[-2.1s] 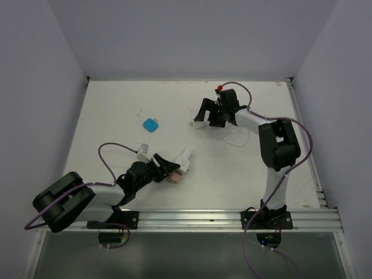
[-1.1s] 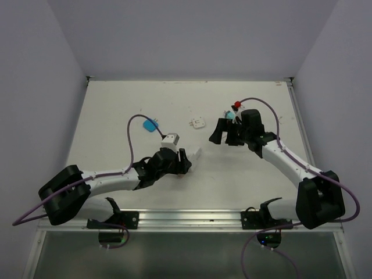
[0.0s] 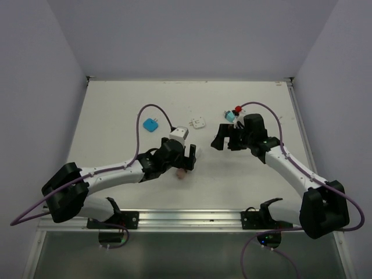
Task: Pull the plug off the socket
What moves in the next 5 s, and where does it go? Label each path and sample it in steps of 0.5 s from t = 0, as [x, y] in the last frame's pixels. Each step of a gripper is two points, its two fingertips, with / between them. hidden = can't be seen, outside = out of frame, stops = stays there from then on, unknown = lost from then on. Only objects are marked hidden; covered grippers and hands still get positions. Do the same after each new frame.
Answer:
white cube socket: [189, 162] hidden hidden hidden hidden hidden hidden [185, 172] stops
white charger plug: [197, 153] hidden hidden hidden hidden hidden hidden [195, 162] [196, 162] [198, 163] [199, 162]
pink charger plug: [181, 173] [186, 173] hidden hidden hidden hidden hidden [174, 182] [175, 182] stops
robot's left gripper: [177, 154]/[195, 160] [182, 155]/[199, 167] [191, 154]/[205, 168] [185, 154]/[196, 167] [188, 155]/[196, 164] [186, 158]/[195, 167] [182, 158]/[193, 166] [185, 164]/[194, 173] [183, 163]/[193, 172] [186, 161]/[195, 171] [187, 159]/[196, 169]
robot's right gripper: [212, 144]/[228, 144] [217, 146]/[233, 145] [231, 142]/[249, 145] [232, 143]/[250, 146] [231, 144]/[248, 147] [228, 145]/[245, 148] [220, 145]/[233, 147] [203, 152]/[216, 152] [201, 153]/[212, 154] [196, 156]/[206, 158] [195, 156]/[201, 158]

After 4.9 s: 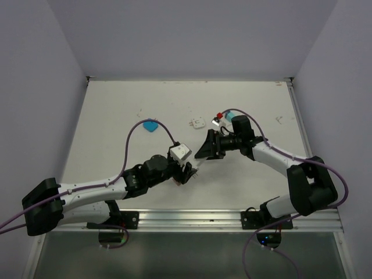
white cube socket: [186, 171] [187, 171] [186, 170] [175, 175] [171, 167] [164, 166] [164, 165] [168, 162] [171, 160] [175, 156] [176, 156]
white charger plug: [199, 162] [200, 161] [204, 157] [212, 145] [203, 145] [199, 146] [201, 142] [208, 141] stops
pink charger plug: [177, 180] [177, 180] hidden [168, 186] [167, 179] [162, 180] [164, 179] [169, 177] [174, 174] [180, 170] [181, 171]
robot's left gripper: [187, 160]/[196, 169] [186, 161]/[195, 170] [186, 161]/[195, 170] [175, 167]/[185, 175] [166, 158]/[179, 161] [158, 161]/[170, 161] [157, 162]/[169, 161] [160, 161]/[172, 158] [163, 159]/[175, 155] [168, 157]/[179, 151] [167, 159]/[180, 152]
robot's right gripper: [195, 156]/[201, 158] [196, 157]/[200, 159] [201, 153]/[204, 156] [212, 140]/[217, 143] [199, 141]/[207, 140] [193, 143]/[202, 143] [195, 137]/[207, 141] [202, 137]/[217, 140] [209, 141]/[225, 142] [206, 155]/[222, 153] [198, 164]/[211, 164]

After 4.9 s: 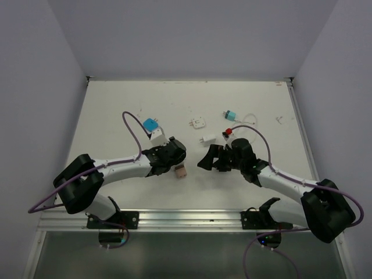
white cube socket: [176, 156] [176, 156] [177, 157] [175, 155] [175, 154] [173, 152] [173, 151] [167, 147] [152, 142] [152, 148] [156, 154]
pink charger plug: [181, 171] [181, 171] [182, 170] [182, 168] [182, 166] [181, 163] [182, 162] [184, 167] [187, 174] [204, 155] [218, 158]
robot's left gripper: [168, 159]/[180, 152] [169, 159]/[182, 153] [170, 158]/[182, 151] [168, 158]/[178, 150] [169, 157]/[178, 148] [166, 154]/[174, 144] [166, 152]/[174, 142] [164, 150]/[172, 141] [144, 143]/[152, 132] [145, 149]/[156, 142] [149, 155]/[161, 150]
robot's right gripper: [198, 164]/[211, 165] [194, 164]/[207, 165] [189, 167]/[201, 169] [184, 166]/[194, 168] [181, 167]/[184, 167] [180, 164]/[182, 164] [181, 163]/[183, 163] [183, 164]/[185, 165] [187, 173]/[188, 174] [202, 154]/[205, 154] [218, 157]/[221, 159]

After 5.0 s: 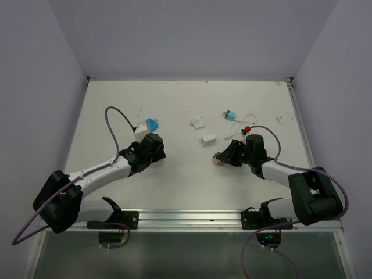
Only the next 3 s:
robot's left gripper: [149, 155]/[161, 151] [151, 156]/[163, 152] [148, 155]/[165, 150] [140, 136]/[160, 130] [87, 109]/[112, 102] [42, 128]/[66, 117] [49, 129]/[74, 118]
robot's right gripper: [217, 157]/[221, 159] [218, 156]/[232, 161] [237, 143]/[256, 147] [266, 131]/[291, 135] [308, 135]/[340, 142] [321, 142]/[356, 148] [317, 141]/[353, 147]

